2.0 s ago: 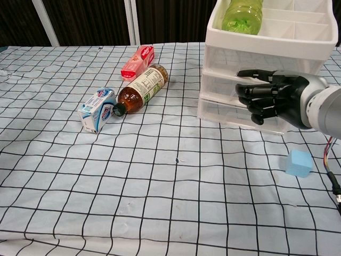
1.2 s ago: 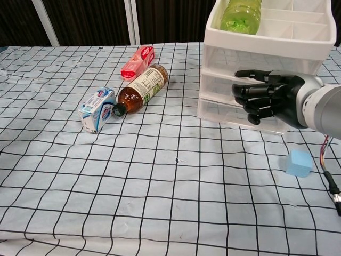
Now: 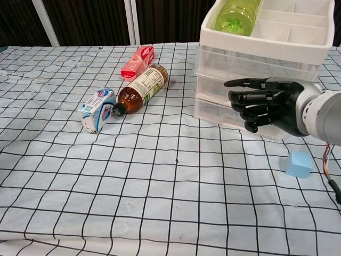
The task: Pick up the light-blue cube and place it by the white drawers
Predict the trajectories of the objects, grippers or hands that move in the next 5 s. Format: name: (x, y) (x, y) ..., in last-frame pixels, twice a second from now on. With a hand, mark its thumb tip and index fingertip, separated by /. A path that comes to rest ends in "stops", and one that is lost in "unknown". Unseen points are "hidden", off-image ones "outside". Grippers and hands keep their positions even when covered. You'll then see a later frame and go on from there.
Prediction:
clear plastic drawer: (259, 62) (257, 69) (257, 69) (257, 69) (257, 69) (257, 69) (257, 69) (255, 72) (249, 76) stops
black five-fingered robot hand: (229, 94)/(224, 84) (226, 103)/(220, 92) (223, 114)/(223, 94) (241, 130)/(223, 126) (280, 112)/(256, 105) (299, 63)/(270, 47) (292, 86)/(272, 61) (285, 96)/(266, 82) (278, 96)/(258, 73) (296, 92)/(272, 60) outside

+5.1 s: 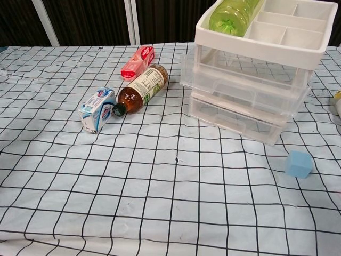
light-blue cube: (299, 164) (299, 164) (299, 164) (299, 164) (299, 164) (299, 164) (298, 164) (314, 151) (333, 87) (328, 36) (304, 47)
black five-fingered robot hand: outside outside (336, 183)/(315, 143) (315, 180)/(301, 142) (312, 177)/(304, 149) (303, 174)/(300, 152) (299, 171)/(300, 152) (317, 158)/(317, 138) outside outside (306, 53)/(310, 29)

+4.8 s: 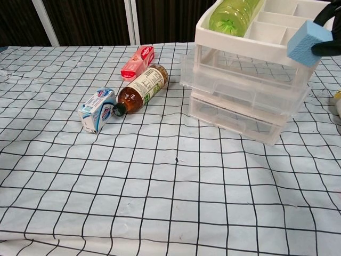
light-blue cube: (310, 43) (297, 52) (290, 80) (288, 91) (288, 91) (288, 91) hidden (288, 91) (290, 86) hidden hidden
clear plastic drawer: (248, 77) (250, 76) (251, 76) (252, 76) (252, 76) (252, 76) (252, 76) (252, 76) (254, 72) (258, 61) (260, 58)
black five-fingered robot hand: (312, 50)/(315, 25) (297, 59)/(303, 36) (296, 60)/(295, 38) (301, 54)/(303, 41) (304, 76)/(324, 71) (271, 113)/(293, 112) (241, 123)/(260, 122) (221, 124)/(238, 123) (213, 114)/(228, 113) (223, 102)/(237, 102) (235, 103)/(248, 101)

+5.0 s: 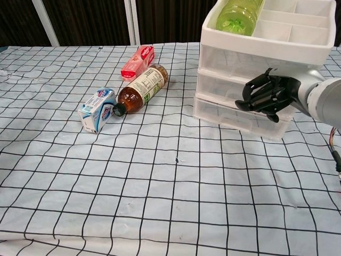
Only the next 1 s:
black five-fingered robot hand: (235, 103)/(248, 101) (238, 101)/(250, 99) (252, 109)/(267, 107)

